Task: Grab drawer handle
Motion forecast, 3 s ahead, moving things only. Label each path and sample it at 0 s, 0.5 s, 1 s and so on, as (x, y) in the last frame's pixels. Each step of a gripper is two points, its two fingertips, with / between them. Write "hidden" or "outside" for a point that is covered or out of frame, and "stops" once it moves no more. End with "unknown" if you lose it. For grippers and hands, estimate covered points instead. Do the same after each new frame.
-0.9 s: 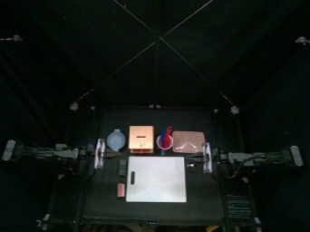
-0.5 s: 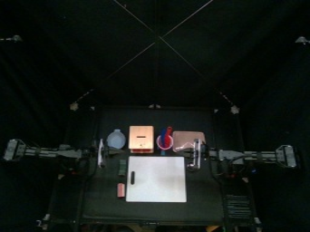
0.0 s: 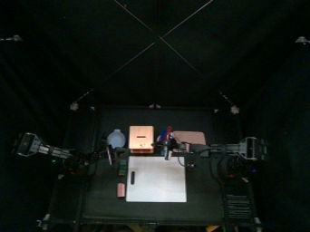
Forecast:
robot's left gripper: (128, 151)/(128, 151) (133, 154)/(133, 154) (141, 158)/(141, 158) (142, 157)/(142, 157) (140, 157)/(143, 155) (139, 155)/(143, 152) (140, 152)/(144, 150)
robot's right gripper: (156, 147)/(156, 146) (138, 140)/(138, 140) (137, 141)/(137, 141) (136, 141)/(136, 141) (136, 143)/(136, 142) stops

